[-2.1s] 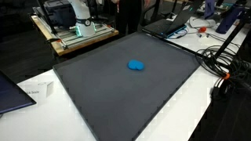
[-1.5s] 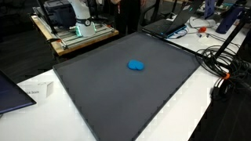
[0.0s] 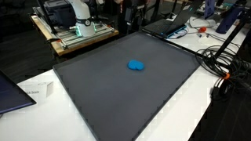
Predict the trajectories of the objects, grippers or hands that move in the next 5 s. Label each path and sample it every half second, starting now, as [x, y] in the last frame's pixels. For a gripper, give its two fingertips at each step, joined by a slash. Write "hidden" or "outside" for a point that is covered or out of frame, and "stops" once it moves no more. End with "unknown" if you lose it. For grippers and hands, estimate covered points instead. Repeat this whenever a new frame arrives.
blue soft toy: [136, 65] [136, 65] [136, 65] [136, 65] [136, 65] [136, 65] [136, 65] [136, 65] [137, 61] [140, 42] [137, 16]
gripper: [130, 29]/[138, 25] [135, 46]/[144, 41] [136, 57]/[145, 52] [136, 57]/[145, 52] [136, 63]/[144, 58] [135, 68]/[143, 63] [136, 69]/[141, 65] [137, 66]/[139, 65] [140, 62]/[140, 62] [141, 40]/[142, 40] [136, 7]/[137, 7]

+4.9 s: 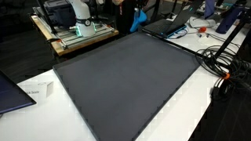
blue soft toy: [138, 20] [134, 6] [137, 36] [140, 58] stops
gripper: [138, 17]/[139, 17] outside outside outside [132, 0]/outside [138, 27]/[150, 20] [136, 45]/[148, 36] [133, 57]/[145, 46] [132, 62]/[142, 51] [134, 65]/[141, 52] [132, 65]/[139, 52]

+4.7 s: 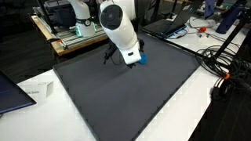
gripper: [134, 65]/[141, 53] [130, 63]/[137, 51] [127, 60]/[134, 48] [125, 57]/[132, 47] [127, 53]/[133, 44] [128, 51]/[136, 43] [131, 49]/[139, 41] [131, 47]/[142, 41] [132, 46]/[143, 42] [135, 43]/[146, 40] [138, 40]/[149, 40]

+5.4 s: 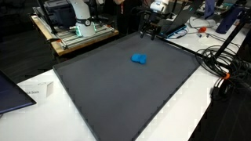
gripper: [142, 38]/[152, 40] [146, 35]/[156, 40] [148, 36]/[157, 41] [150, 35]/[160, 40] [152, 36]/[161, 42] [154, 41]/[162, 45] [153, 44]/[162, 47] [151, 46]/[160, 48] [150, 49]/[160, 50] [154, 51]/[164, 49] [156, 48]/[165, 45]

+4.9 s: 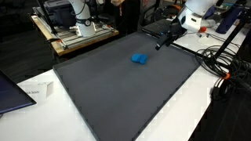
gripper: [156, 49]/[166, 46] [155, 47]/[164, 44] [147, 48]/[157, 45] [138, 51]/[149, 47] [130, 51]/[141, 48] [132, 52]/[144, 49] [134, 55]/[147, 52] [133, 57]/[146, 56] [133, 56]/[145, 58] [132, 58]/[145, 60] [133, 59]/[144, 60]

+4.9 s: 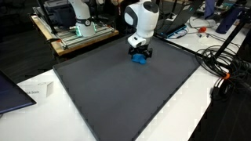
blue soft toy: [139, 58] [139, 59] [138, 59] [144, 56] [147, 46] [149, 36] [149, 28] [146, 22] [143, 12] [141, 9] [143, 30]
gripper: [132, 58]/[144, 60] [136, 59]/[142, 60] [139, 60]/[140, 60] [143, 56]/[144, 56] [149, 42]/[150, 42] [151, 31]/[152, 30] [150, 24]/[151, 24] [147, 16]/[148, 16] outside outside outside

